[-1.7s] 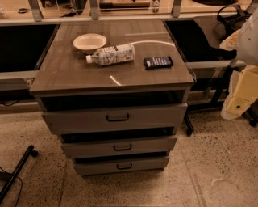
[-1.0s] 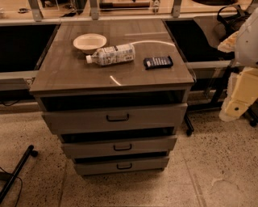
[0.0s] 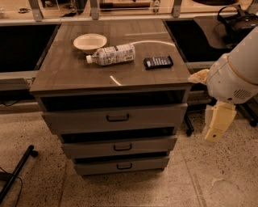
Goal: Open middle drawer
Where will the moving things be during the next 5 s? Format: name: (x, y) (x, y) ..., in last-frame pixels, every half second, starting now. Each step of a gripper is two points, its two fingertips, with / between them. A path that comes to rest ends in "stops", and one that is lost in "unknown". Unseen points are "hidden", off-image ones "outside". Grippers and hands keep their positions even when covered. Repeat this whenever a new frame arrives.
robot gripper: (189, 80)/(207, 143) (180, 92)/(198, 153) (174, 100)/(192, 159) (170, 107)/(186, 164) (165, 114)/(180, 169) (161, 121)/(175, 174) (158, 128)/(174, 180) (155, 136)/(170, 186) (154, 142)/(166, 190) (153, 142)/(165, 186) (152, 139)/(163, 180)

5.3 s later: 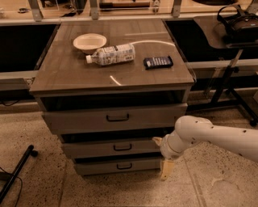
grey drawer with black handle: (120, 145) (120, 145) (120, 145) (120, 145) (120, 145) (120, 146) (120, 149) (120, 155) (120, 158) stops
robot gripper: (152, 139)/(163, 180) (153, 137)/(163, 176) (153, 135)/(163, 173) (153, 133)/(161, 170) (152, 133)/(159, 169) (152, 135)/(157, 168) (152, 141)/(153, 164) (151, 151)/(152, 161) (151, 157)/(152, 166) (151, 159)/(152, 168) (149, 153)/(156, 175)

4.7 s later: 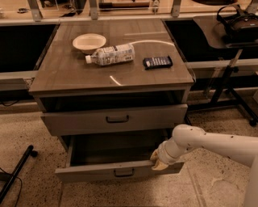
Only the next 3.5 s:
grey drawer with black handle: (120, 159) (120, 160) (120, 160) (120, 160) (120, 163) (121, 171) stops
robot gripper: (151, 159)/(152, 169) (149, 150)/(157, 178) (149, 148)/(160, 186) (149, 152)/(160, 189) (149, 162)/(155, 186) (150, 174)/(153, 186) (150, 172)/(156, 190) (150, 167)/(159, 192)

